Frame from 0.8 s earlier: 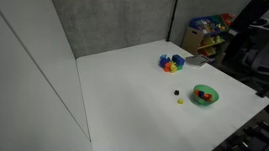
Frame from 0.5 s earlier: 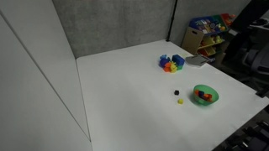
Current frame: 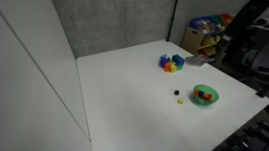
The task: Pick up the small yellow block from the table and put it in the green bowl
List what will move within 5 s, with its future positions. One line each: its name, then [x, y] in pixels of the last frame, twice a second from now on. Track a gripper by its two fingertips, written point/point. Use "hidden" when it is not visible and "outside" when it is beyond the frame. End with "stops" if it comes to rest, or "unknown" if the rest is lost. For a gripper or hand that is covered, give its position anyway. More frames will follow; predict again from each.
gripper: [239, 30]/[223, 45] [220, 47]/[205, 57] [213, 66]/[200, 74] [213, 81]/[199, 87] [210, 88]/[196, 92] [205, 96]/[192, 100] [194, 98]/[182, 101] [186, 99]/[175, 103] [188, 98]/[176, 101] [188, 99]/[175, 101] [188, 101]/[175, 101]

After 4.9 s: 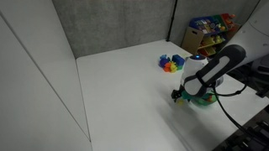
small yellow block: [180, 102] [180, 102] [180, 102] [180, 100] [178, 96] [177, 93] [185, 89] [200, 88] [206, 94] [205, 100] [205, 100]
gripper: [188, 101]/[175, 101] [187, 100]/[174, 99] [187, 101]/[175, 99] [185, 102]/[176, 100] [181, 100]/[177, 99] [179, 93]/[175, 92] [187, 88]/[183, 88] [203, 88]/[198, 87] [215, 87]/[205, 87] [220, 77]/[204, 77] [226, 67]/[211, 70]

